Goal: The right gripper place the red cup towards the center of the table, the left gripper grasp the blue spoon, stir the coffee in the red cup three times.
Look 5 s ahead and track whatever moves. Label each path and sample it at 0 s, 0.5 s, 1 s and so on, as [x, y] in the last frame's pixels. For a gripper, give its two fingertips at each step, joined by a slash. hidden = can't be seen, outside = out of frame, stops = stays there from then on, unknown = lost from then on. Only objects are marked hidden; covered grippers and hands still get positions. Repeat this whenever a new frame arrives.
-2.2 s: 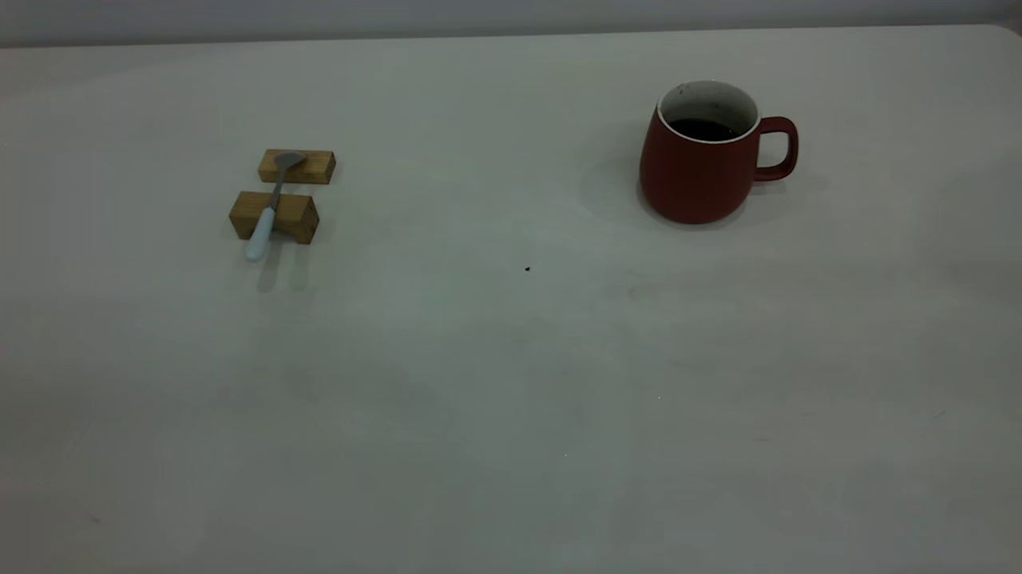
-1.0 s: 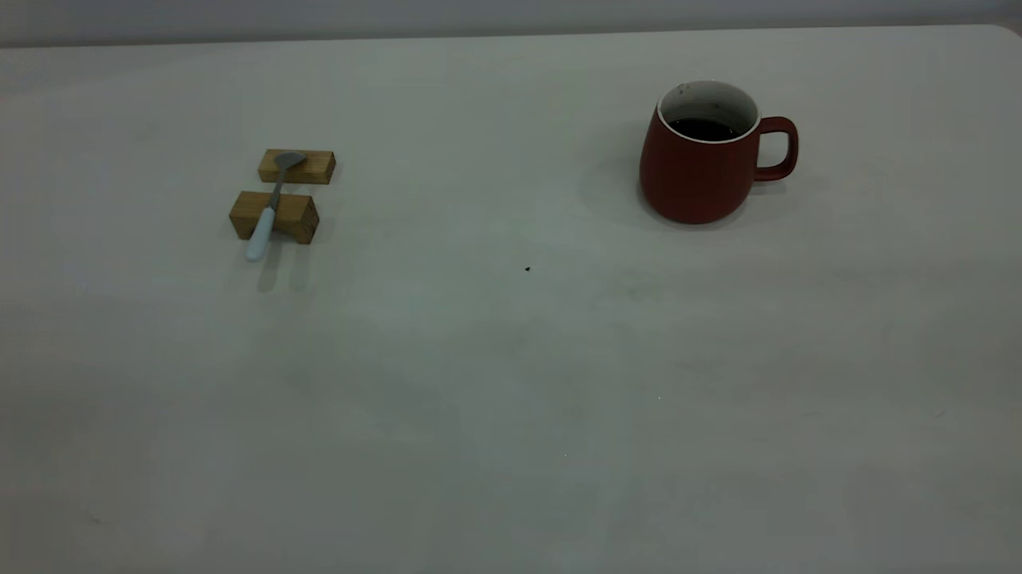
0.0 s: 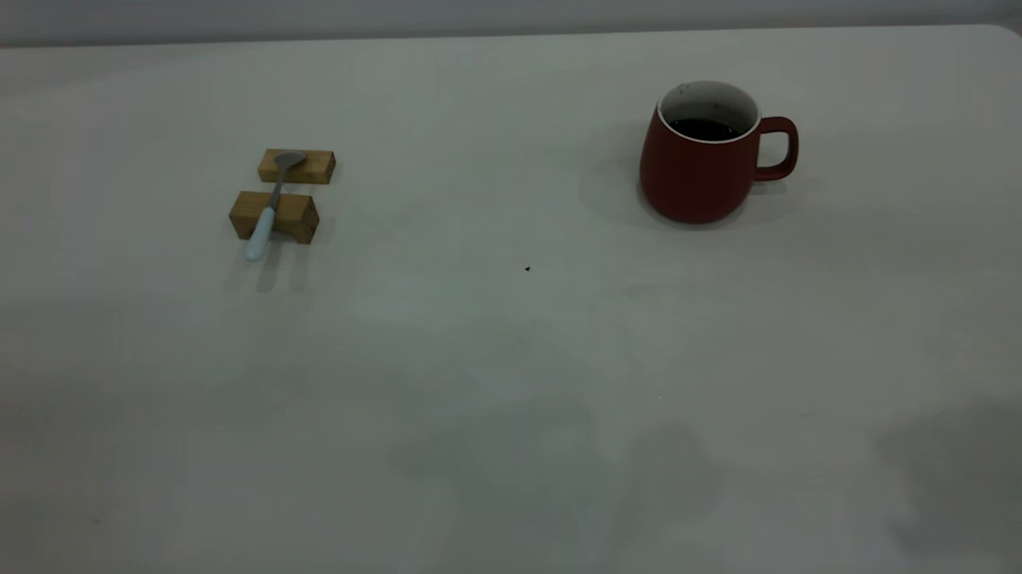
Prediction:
red cup: [709, 153] [709, 153] [706, 152] [703, 150] [602, 156] [543, 163] [529, 166] stops
robot's right gripper: outside [868, 107]/[909, 64] [804, 166]/[802, 113] [764, 181]/[762, 129] [657, 179]/[653, 124] [583, 179]/[588, 125] [653, 88]/[697, 73] outside outside outside outside

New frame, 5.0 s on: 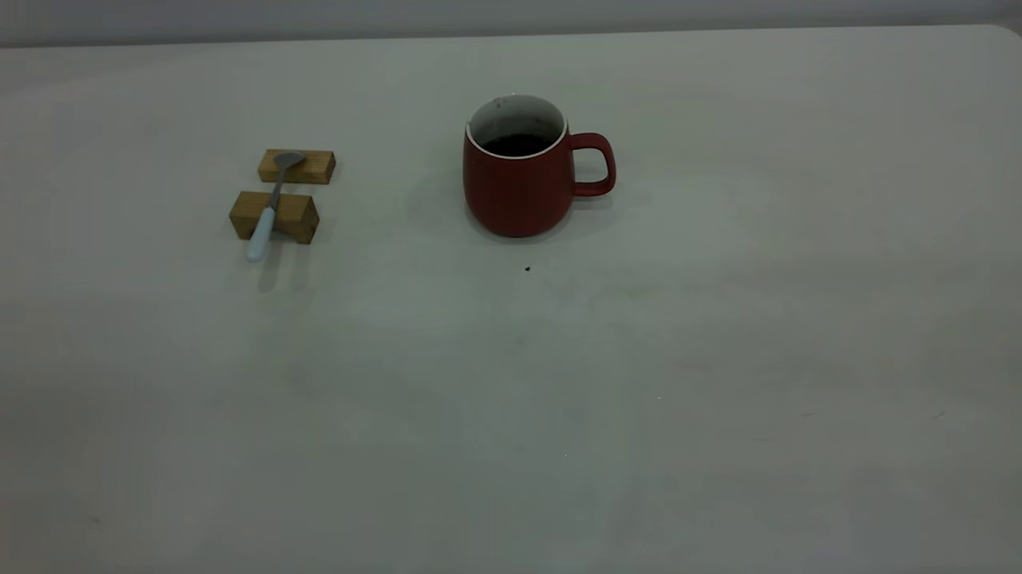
blue-handled spoon: [273, 206] [273, 206] [273, 206] [273, 206] [273, 206] [273, 206] [273, 206] [273, 206] [263, 188] [330, 91] [449, 14]
robot's left gripper: outside outside outside outside outside/[58, 141] [180, 190]/[250, 187] [207, 225]/[274, 221] [228, 261]/[287, 259] [253, 253]/[269, 252] [343, 87]/[360, 76] outside

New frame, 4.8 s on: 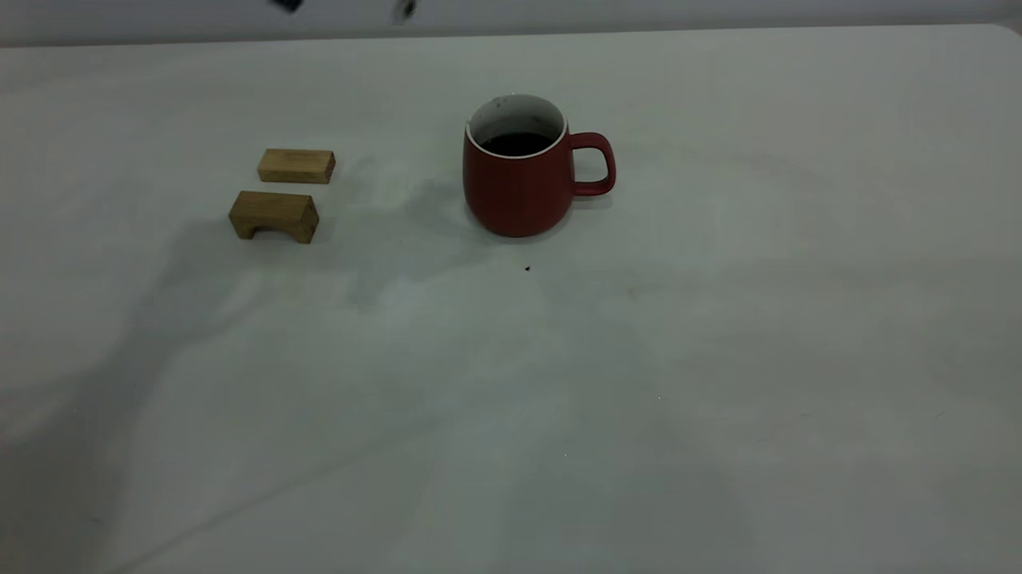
blue-handled spoon: [404, 6] [518, 26] [508, 67] [548, 95] [549, 86] [553, 87] [519, 95] [561, 107] [517, 103] [535, 101] [528, 119]
robot's left gripper: outside outside [562, 12]/[555, 2] [605, 67]/[599, 57] [567, 46]/[560, 37] [601, 72]/[596, 62] [566, 54]/[560, 44] [618, 98]/[613, 87] [554, 90]/[549, 81] [588, 83]/[583, 71] [577, 103]/[574, 89]

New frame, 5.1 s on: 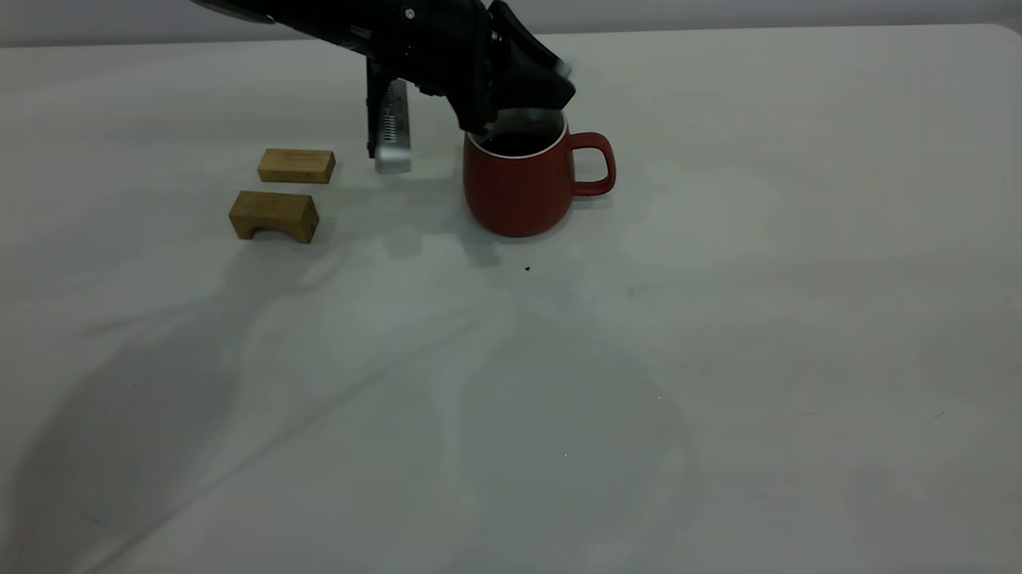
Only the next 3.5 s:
blue-handled spoon: [525, 123] [549, 125] stops
robot's left gripper: [570, 109]/[567, 91] [518, 119]/[542, 58] outside outside outside outside outside outside

